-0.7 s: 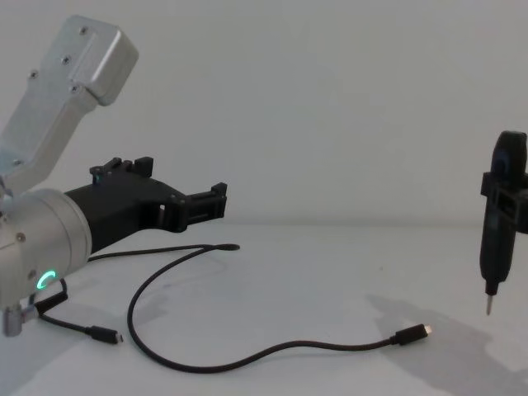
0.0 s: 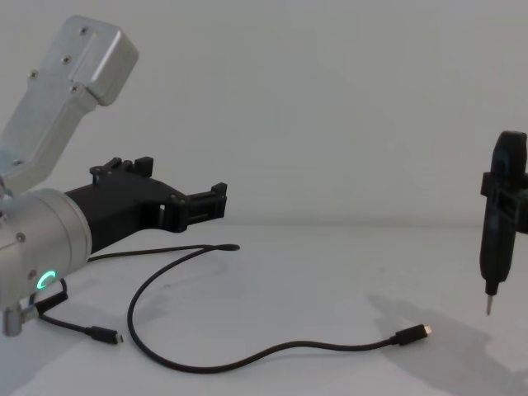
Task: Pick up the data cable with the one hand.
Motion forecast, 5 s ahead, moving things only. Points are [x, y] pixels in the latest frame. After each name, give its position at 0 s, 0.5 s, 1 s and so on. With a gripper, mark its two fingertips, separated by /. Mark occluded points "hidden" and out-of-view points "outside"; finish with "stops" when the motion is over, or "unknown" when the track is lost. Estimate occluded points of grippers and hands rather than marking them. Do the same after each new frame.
left gripper: [221, 191]/[146, 164] [231, 200]/[158, 172] [241, 209]/[170, 179] [236, 235]/[179, 198] [227, 266]/[187, 221] [236, 298]/[205, 246] [263, 327]/[232, 274] [285, 340]/[251, 290] [302, 346]/[265, 298] [308, 351]/[271, 304] [308, 348]/[278, 310]

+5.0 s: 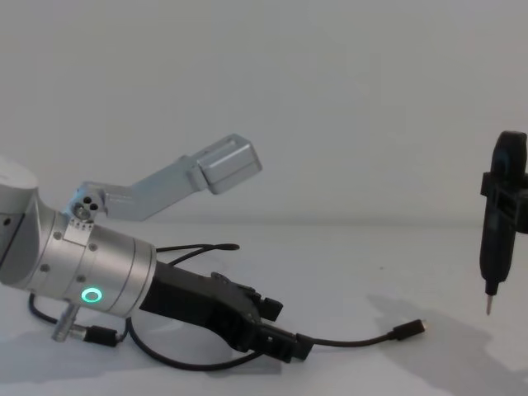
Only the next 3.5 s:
black data cable: [191, 306] [186, 302] [183, 299] [186, 285] [191, 274] [194, 265] stops
black test pen screwdriver: [502, 215] [502, 215] [502, 214] [500, 169] [491, 126] [481, 96] [474, 101] [467, 105]
left gripper: [308, 348]/[278, 310] [298, 337]/[286, 319] [294, 330]/[290, 320] [300, 297]/[297, 290] [305, 273]/[302, 266] [308, 257]/[305, 249] [309, 255]/[306, 247] [309, 252]/[307, 245]
right gripper: [488, 185]/[497, 181] [488, 185]/[497, 181] [488, 183]/[497, 180] [488, 138]/[497, 136] [482, 93]/[492, 94] [475, 60]/[485, 63] [468, 66]/[478, 68] [461, 71]/[472, 73]

